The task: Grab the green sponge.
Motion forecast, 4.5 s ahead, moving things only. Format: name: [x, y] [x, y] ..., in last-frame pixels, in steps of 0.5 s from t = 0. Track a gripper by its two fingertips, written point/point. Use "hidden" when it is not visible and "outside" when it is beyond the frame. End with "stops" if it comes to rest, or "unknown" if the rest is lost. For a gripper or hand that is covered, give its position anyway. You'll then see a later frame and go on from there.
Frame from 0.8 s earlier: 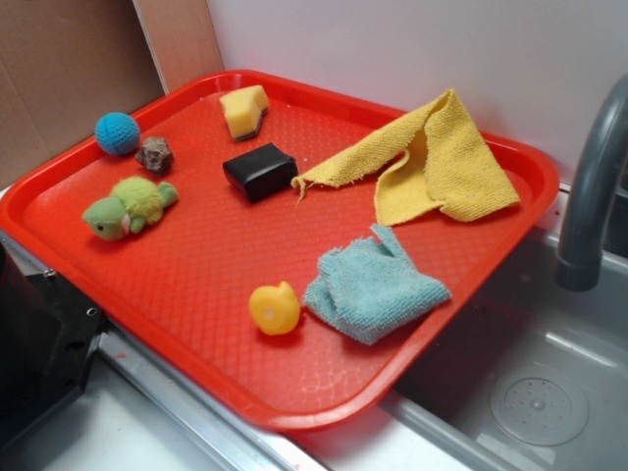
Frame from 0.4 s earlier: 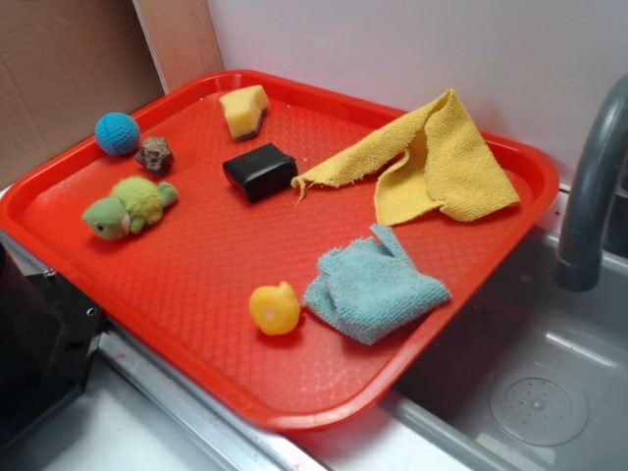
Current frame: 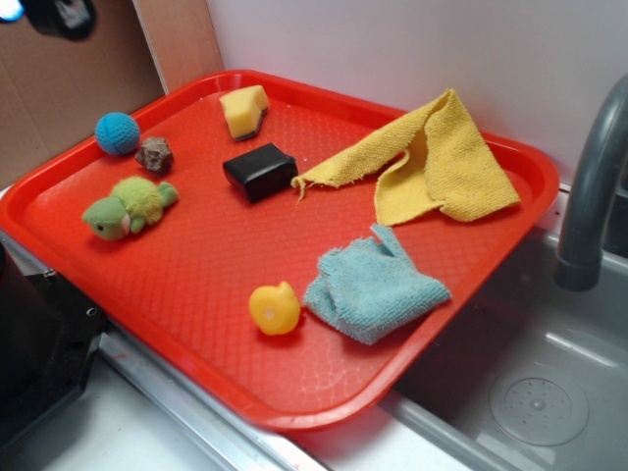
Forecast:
yellow sponge with green scouring side: [243, 111] [243, 111] [243, 111] [243, 111] [243, 111] [243, 111] [211, 88] [163, 29] hidden hidden
robot's right gripper: [23, 20]/[81, 32] [108, 54]/[167, 60] [150, 76]/[212, 74] [165, 84]/[227, 81] [195, 111]/[255, 103] [229, 127]/[286, 122] [216, 120]/[255, 119] [143, 57]/[170, 58] [120, 14]/[139, 20] outside

